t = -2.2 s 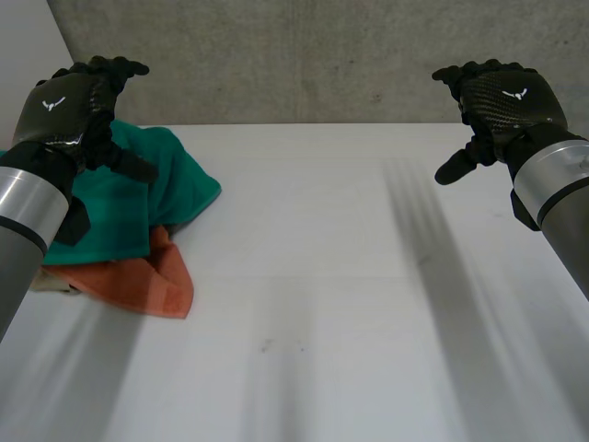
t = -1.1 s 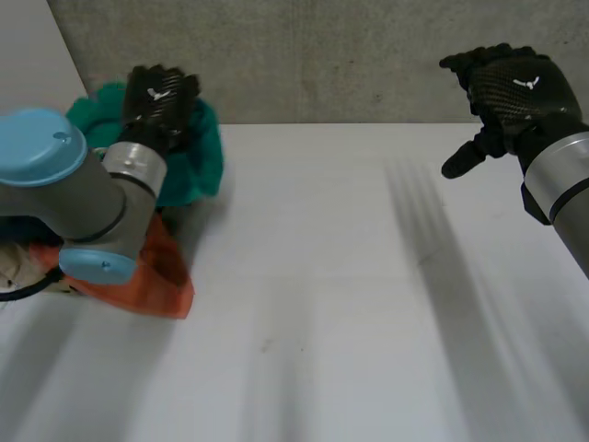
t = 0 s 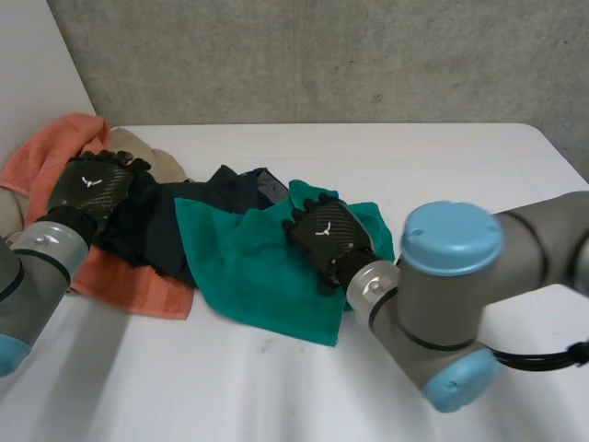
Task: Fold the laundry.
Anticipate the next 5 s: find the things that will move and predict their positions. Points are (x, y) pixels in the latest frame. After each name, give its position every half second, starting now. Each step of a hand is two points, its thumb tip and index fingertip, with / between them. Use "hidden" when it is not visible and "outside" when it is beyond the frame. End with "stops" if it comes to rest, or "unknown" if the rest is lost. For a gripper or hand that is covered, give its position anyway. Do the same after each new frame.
green towel: (281, 260) (374, 204) (405, 247) (412, 242) (419, 238) (381, 268) (357, 295) (359, 295) (337, 205) (311, 92) (327, 128)
black shorts: (221, 228) (226, 234) (207, 232) (168, 217) (129, 203) (117, 224) stops
left robot hand: (133, 204)/(150, 167) (169, 218)/(193, 180) (253, 284)/(279, 245) (175, 206)/(191, 141) (97, 129)/(104, 38) (248, 267)/(267, 164) (268, 308)/(287, 198) (336, 350)/(353, 263) (302, 220)/(312, 164) (226, 53)/(235, 16) (217, 95)/(230, 52)
right robot hand: (325, 291)/(286, 227) (450, 190)/(432, 146) (492, 228)/(474, 184) (491, 228)/(472, 182) (491, 228)/(470, 180) (398, 271)/(369, 203) (421, 315)/(385, 234) (459, 290)/(414, 229) (458, 190)/(423, 138) (474, 83)/(458, 29) (481, 105)/(460, 56)

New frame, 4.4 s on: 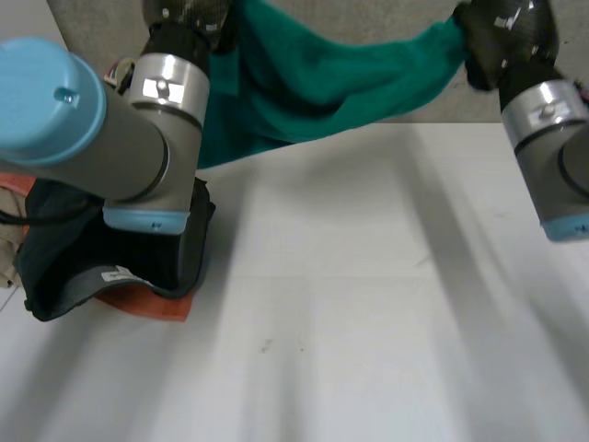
green towel: (308, 85) (324, 121) (339, 157) (354, 193) (357, 202) (360, 211) (364, 219) (366, 221) (368, 223) (354, 219) (354, 221)
left robot hand: (228, 44)/(236, 9) (219, 86)/(231, 44) (210, 128)/(226, 80) (201, 170)/(221, 115) (207, 186)/(226, 138) (213, 201)/(232, 161) (219, 216)/(237, 184) (216, 207)/(236, 173) (214, 198)/(234, 161) (216, 264)/(237, 204) (197, 272)/(214, 226)
right robot hand: (473, 78)/(457, 23) (479, 101)/(460, 51) (486, 123)/(462, 78) (492, 146)/(465, 106) (489, 186)/(469, 150) (486, 227)/(473, 194) (483, 267)/(477, 238) (484, 285)/(475, 257) (484, 304)/(473, 276) (534, 265)/(521, 239) (531, 267)/(518, 238)

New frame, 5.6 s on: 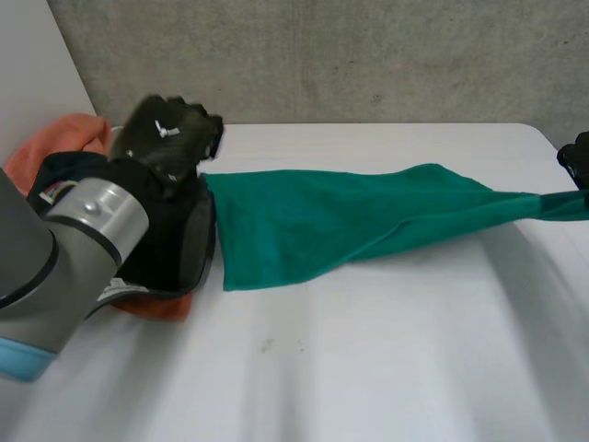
green towel: (368, 218) (368, 227) (373, 220) (377, 214) (397, 243) (415, 76) (395, 121) (366, 232) (366, 232) (373, 223) (378, 235)
left robot hand: (191, 180)/(217, 147) (259, 289)/(287, 230) (243, 256)/(266, 211) (228, 223)/(245, 192) (222, 207)/(235, 179) (201, 74)/(215, 44) (211, 154)/(228, 119) (230, 295)/(250, 253) (237, 303)/(260, 252) (236, 273)/(256, 233) (217, 276)/(239, 242)
right robot hand: (587, 198)/(566, 168) (550, 263)/(532, 235) (568, 237)/(549, 207) (585, 210)/(567, 180) (587, 192)/(565, 166) outside outside (557, 247)/(540, 216) (553, 252)/(537, 221) (553, 256)/(537, 224) (555, 258)/(538, 227)

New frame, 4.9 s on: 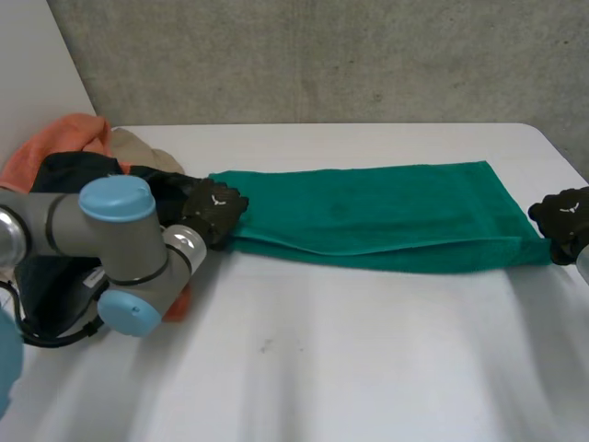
green towel: (375, 218) (387, 304) (396, 276) (386, 252) (376, 228) (391, 271) (379, 252) (379, 252) (436, 263) (368, 262) (354, 265)
left robot hand: (224, 247)/(243, 214) (191, 391)/(224, 355) (221, 241)/(235, 212) (222, 266)/(240, 233) (224, 290)/(245, 255) (224, 276)/(246, 241) (228, 227)/(244, 161) (221, 249)/(240, 184) (215, 249)/(241, 162) (211, 256)/(233, 167) (225, 259)/(249, 170)
right robot hand: (555, 258)/(538, 227) outside (563, 232)/(541, 204) (562, 249)/(542, 222) (561, 266)/(542, 239) (587, 250)/(571, 226) (526, 198)/(508, 142) (564, 285)/(538, 230) outside (281, 281)/(258, 256) (365, 265)/(342, 230)

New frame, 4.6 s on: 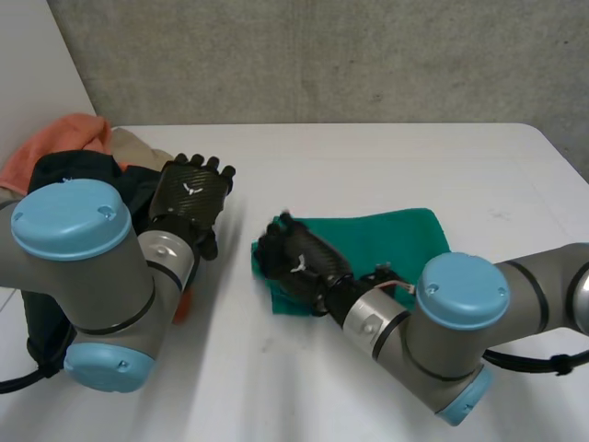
green towel: (354, 262) (354, 266) (342, 269) (329, 271) (329, 273) (328, 270) (333, 254) (490, 188) (538, 182) (552, 190) (552, 190)
left robot hand: (211, 257)/(231, 168) (229, 260)/(253, 170) (265, 242)/(288, 150) (291, 259)/(308, 171) (303, 293)/(334, 211) (329, 266)/(392, 180) (332, 271)/(400, 185) (331, 268)/(402, 180) (324, 256)/(388, 164) (316, 241)/(371, 145) (133, 210)/(147, 182)
right robot hand: (281, 281)/(258, 256) (387, 261)/(363, 223) (407, 248)/(387, 181) (378, 270)/(357, 188) (381, 311)/(359, 238) (390, 307)/(377, 238) (370, 273)/(362, 228) (520, 196)/(524, 163) (550, 187)/(547, 138) (543, 193)/(527, 120) (468, 291)/(423, 213)

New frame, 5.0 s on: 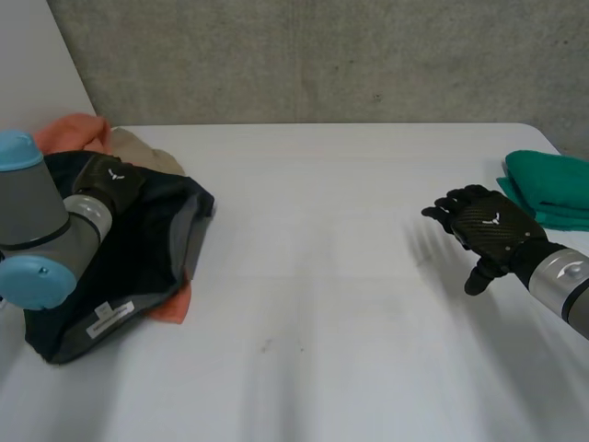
black shorts: (110, 246) (188, 250) (265, 255) (314, 254) (332, 206) (375, 193) (405, 269) (405, 269) (399, 254) (383, 186) (336, 153)
left robot hand: (133, 210)/(147, 182) (173, 210)/(191, 179) (213, 210)/(235, 177) (237, 214)/(260, 182) (207, 148)/(226, 119) (190, 85)/(206, 35) (271, 199)/(294, 122) (335, 330)/(367, 263) (328, 328)/(355, 268) (294, 249)/(316, 193) outside
right robot hand: (468, 291)/(423, 213) (434, 301)/(401, 219) (399, 312)/(379, 226) (379, 299)/(364, 230) (424, 189)/(399, 147) (465, 105)/(434, 57) (453, 192)/(425, 122) (495, 278)/(461, 211) (509, 276)/(476, 226) (515, 221)/(488, 180) outside

